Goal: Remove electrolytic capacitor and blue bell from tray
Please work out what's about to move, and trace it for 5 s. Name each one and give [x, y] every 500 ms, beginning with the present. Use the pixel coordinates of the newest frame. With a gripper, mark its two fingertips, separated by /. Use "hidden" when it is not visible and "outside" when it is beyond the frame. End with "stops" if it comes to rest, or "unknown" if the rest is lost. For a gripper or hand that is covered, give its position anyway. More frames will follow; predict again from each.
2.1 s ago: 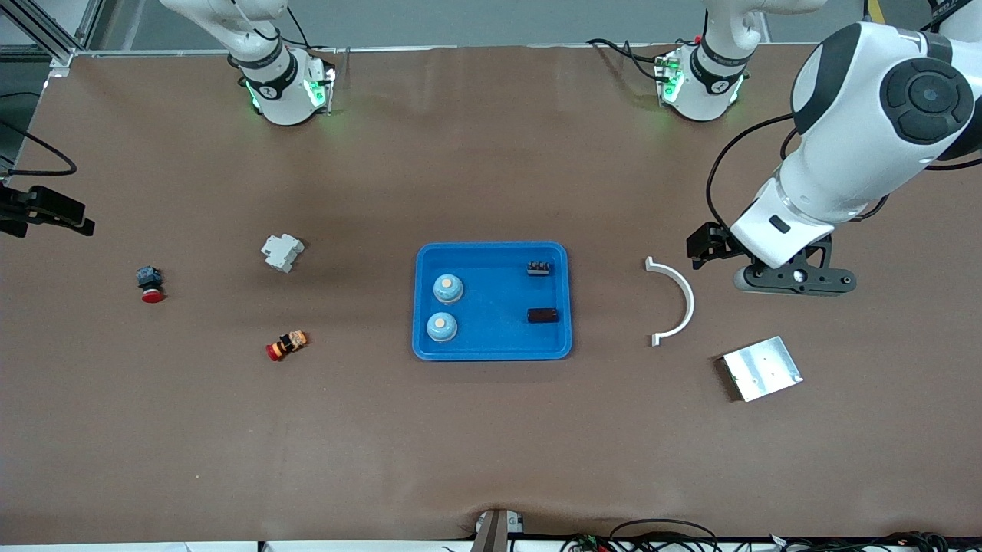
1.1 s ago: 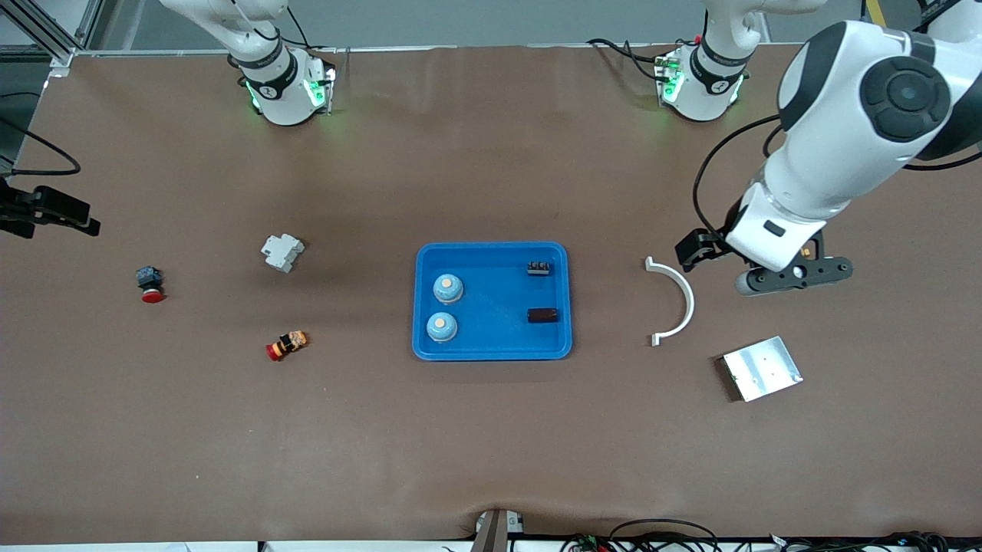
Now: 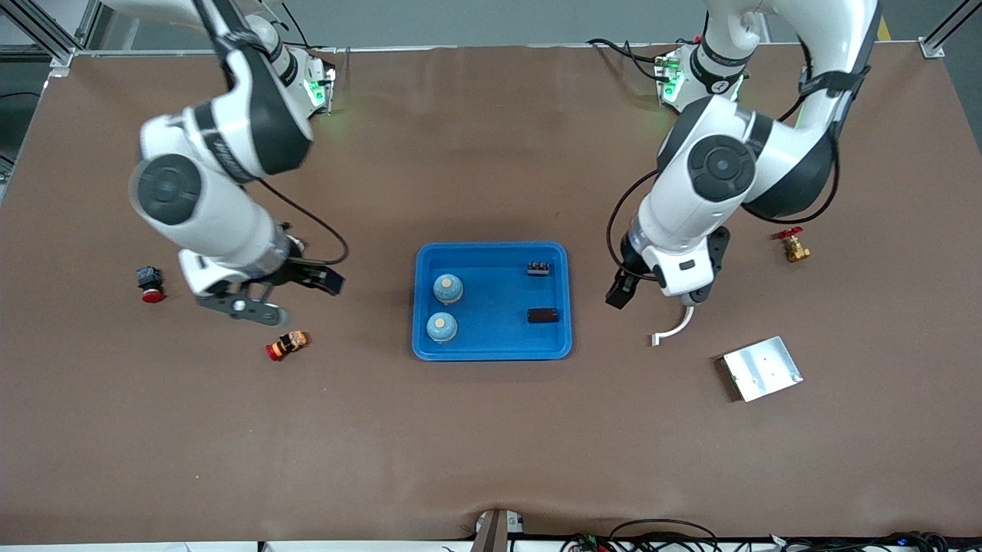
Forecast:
blue bell: [448, 287] [448, 287] [448, 287] [448, 287] [448, 287] [448, 287] [448, 287] [448, 287] [438, 285] [355, 283] [279, 281]
robot's left gripper: [612, 297]/[631, 255] [599, 314]/[607, 270] [583, 324]/[583, 280] [581, 335]/[577, 292] [566, 340]/[560, 299] [553, 340]/[548, 300] [549, 335]/[544, 296] [545, 333]/[540, 294] [543, 328]/[539, 297] [541, 319]/[540, 307] [540, 326]/[539, 313]
robot's right gripper: [285, 277]/[333, 289] [364, 282]/[407, 295] [409, 285]/[450, 295] [421, 285]/[461, 293] [428, 288]/[466, 296] [430, 288]/[468, 295] [430, 287]/[468, 295] [438, 288]/[464, 294] [426, 281]/[453, 288] [332, 286]/[361, 291] [217, 284]/[246, 284]

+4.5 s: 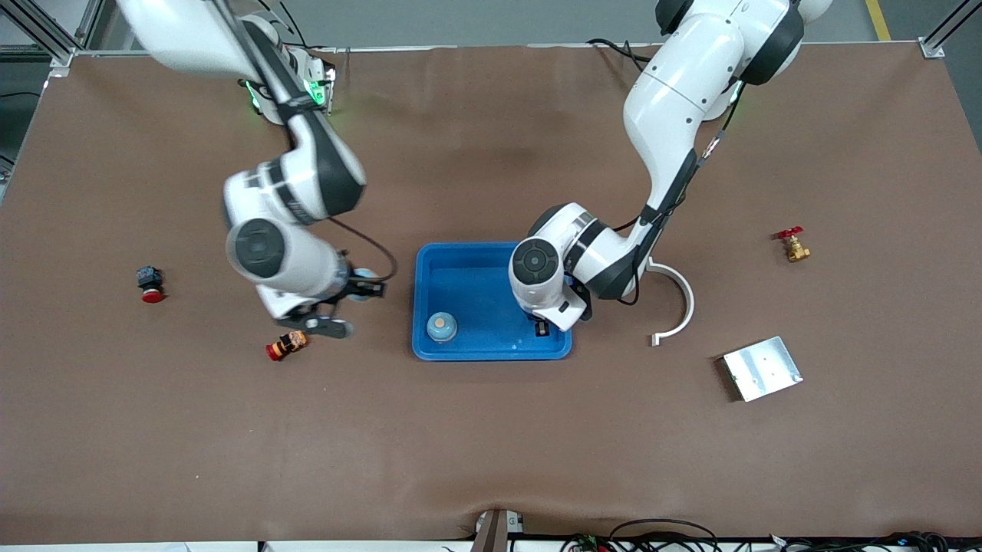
blue bell: [362, 284] [286, 281] [209, 279] [181, 278] [187, 279] stops
robot's left gripper: [541, 319]/[540, 307] [540, 325]/[540, 313] [535, 318]/[539, 306] [541, 305]/[551, 295] [569, 312]/[582, 306] [596, 315]/[610, 313] [605, 294]/[619, 293] [594, 292]/[607, 292] [585, 293]/[598, 293] [586, 295]/[599, 296] [591, 298]/[603, 299]
robot's right gripper: [344, 286]/[373, 291] [226, 284]/[255, 284] [158, 283]/[186, 279] [168, 282]/[195, 277] [170, 283]/[196, 278] [157, 287]/[197, 279] [200, 310]/[241, 302] [297, 314]/[339, 321] [383, 311]/[418, 335] [423, 311]/[450, 340] [429, 308]/[454, 338]

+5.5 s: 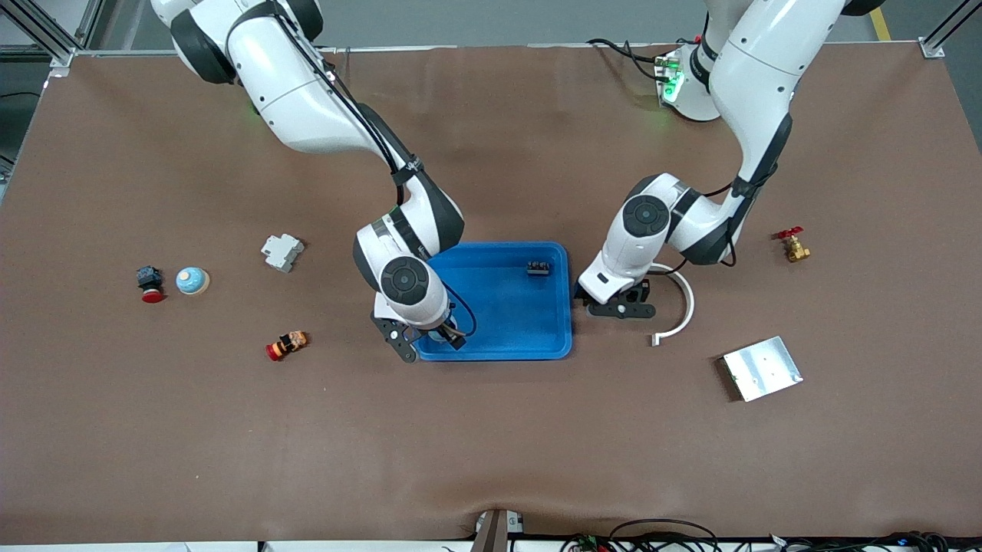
blue bell: [442, 327] [442, 327] [441, 327] [380, 325] [294, 326] [246, 325] stops
robot's left gripper: [587, 303]/[623, 304] [589, 317]/[627, 301] [568, 318]/[584, 282] [543, 302]/[549, 265] [545, 300]/[545, 262] [542, 297]/[541, 259] stops
robot's right gripper: [428, 308]/[453, 338] [431, 312]/[453, 338] [433, 318]/[450, 338] [371, 318]/[395, 335] [264, 322]/[291, 330] [229, 322]/[255, 325] [230, 322]/[259, 325] [215, 322]/[255, 325] [146, 304]/[192, 308] [17, 248]/[76, 256] outside/[58, 250]

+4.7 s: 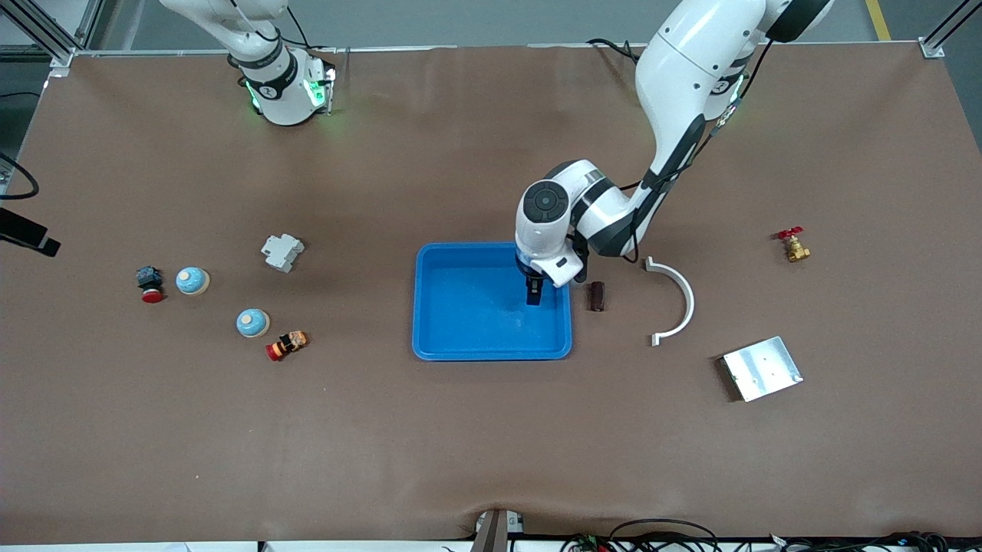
robot's left gripper: [533, 297]/[534, 261] [535, 297]/[536, 264] [537, 291]/[538, 277] [532, 296]/[535, 282] [529, 299]/[536, 286] [537, 306]/[548, 296] [569, 310]/[584, 304] [628, 300]/[644, 299] [652, 295]/[667, 295] [696, 298]/[712, 300] [719, 293]/[734, 296]
robot's right gripper: outside/[55, 250] [10, 242]/[71, 250] [1, 240]/[62, 250] [0, 241]/[61, 250] [5, 242]/[66, 251] stops

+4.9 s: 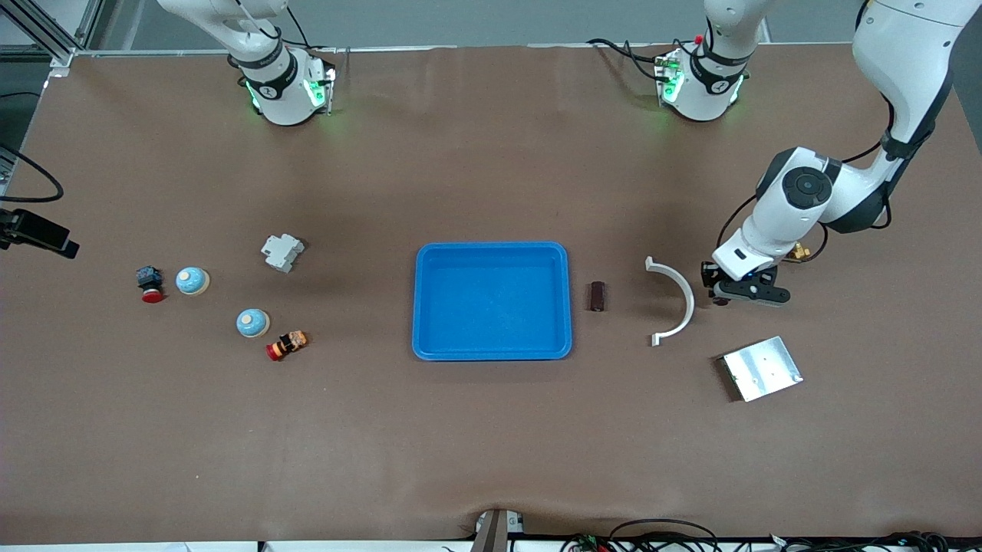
robot's left gripper: [713, 295]/[728, 297] [726, 291]/[741, 294] [719, 293]/[744, 297] [716, 295]/[756, 301] [715, 303]/[758, 307] [728, 320]/[775, 321] [737, 329]/[786, 328] [730, 329]/[783, 327] [761, 307]/[818, 308] [786, 266]/[848, 269] [798, 235]/[865, 239]

